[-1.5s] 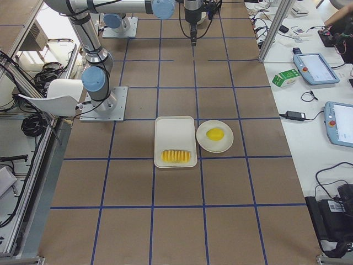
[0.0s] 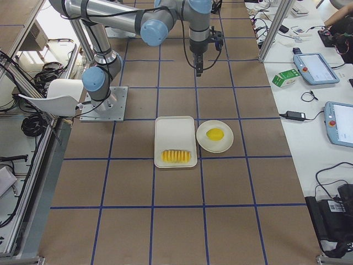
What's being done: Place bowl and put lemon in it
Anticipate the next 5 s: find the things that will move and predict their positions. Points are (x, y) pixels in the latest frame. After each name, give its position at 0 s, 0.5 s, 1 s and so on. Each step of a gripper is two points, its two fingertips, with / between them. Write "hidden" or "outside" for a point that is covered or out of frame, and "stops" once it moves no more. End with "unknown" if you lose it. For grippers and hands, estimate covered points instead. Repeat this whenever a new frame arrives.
yellow lemon: (215, 134) (215, 134) (215, 134) (215, 134) (215, 134) (214, 133) (213, 129) (207, 114) (196, 92) (195, 81) (195, 67)
right gripper (near arm): (199, 76)/(199, 71) (206, 105)/(206, 98) (213, 131)/(212, 124) (215, 134)/(214, 127) (217, 138)/(216, 131) (218, 138)/(216, 132) (217, 135)/(216, 128) (210, 120)/(209, 113) (198, 98)/(198, 91) (197, 87)/(196, 80) (197, 74)/(196, 67)
left gripper (far arm): outside outside outside outside outside (192, 13)/(192, 10) (192, 12)/(192, 9) (194, 13)/(194, 11) (197, 18)/(197, 15) (196, 29)/(196, 27) (195, 39)/(195, 37)

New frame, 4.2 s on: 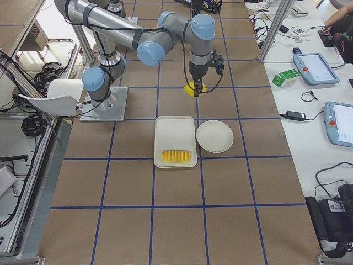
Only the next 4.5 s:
yellow lemon: (195, 89) (195, 75) (196, 62) (196, 56) (196, 55) (198, 48) (198, 44) (197, 47) (197, 50) (198, 53)
right gripper (near arm): (197, 96)/(196, 88) (197, 82)/(196, 75) (196, 68)/(196, 62) (196, 62)/(196, 56) (197, 61)/(197, 54) (199, 54)/(199, 48) stops
left gripper (far arm): (196, 23)/(196, 20) (195, 33)/(195, 31) (195, 43)/(195, 41) (194, 45)/(194, 42) (195, 35)/(195, 31) outside outside outside outside outside

